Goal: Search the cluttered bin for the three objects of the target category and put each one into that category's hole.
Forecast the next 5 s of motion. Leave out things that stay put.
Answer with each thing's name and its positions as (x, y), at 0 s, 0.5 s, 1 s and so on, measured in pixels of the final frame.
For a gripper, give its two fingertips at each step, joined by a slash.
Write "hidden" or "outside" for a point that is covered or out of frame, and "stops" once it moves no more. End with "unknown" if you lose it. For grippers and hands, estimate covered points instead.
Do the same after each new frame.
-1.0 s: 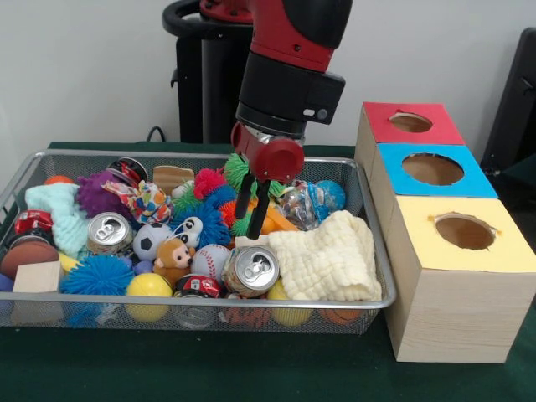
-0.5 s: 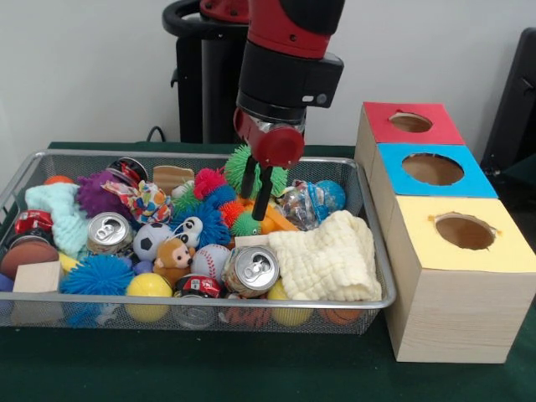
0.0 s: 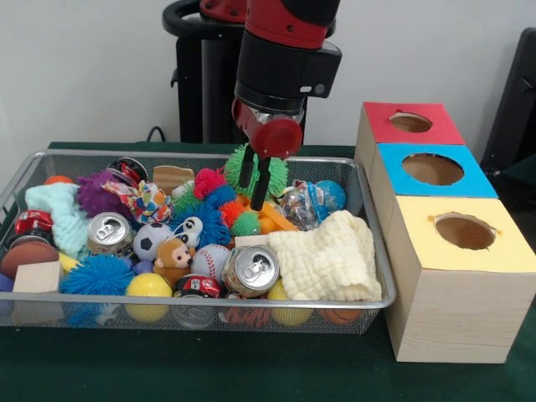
gripper: (250, 200)/(240, 183) (271, 221)/(257, 203) (314, 243)/(294, 226) (328, 247)/(307, 230) (311, 229)/(294, 214) (291, 212)/(277, 198) (298, 201)/(284, 188) (306, 197)/(292, 184) (309, 188)/(294, 176) (309, 182)/(295, 170) (305, 175)/(292, 164)

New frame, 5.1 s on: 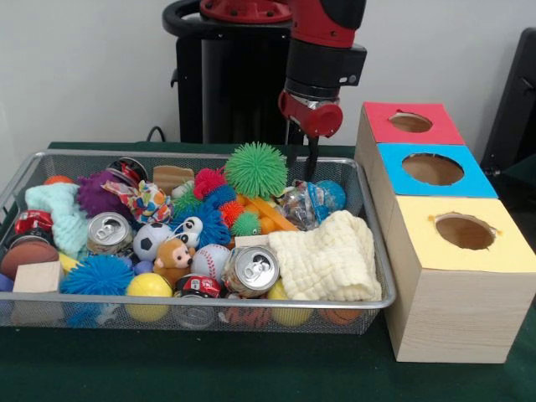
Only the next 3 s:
gripper: (302, 174)/(289, 163) (296, 178)/(284, 166) (299, 179)/(287, 168) (312, 186)/(299, 175) (322, 190)/(309, 178) (319, 199)/(307, 186) (293, 216)/(283, 203)

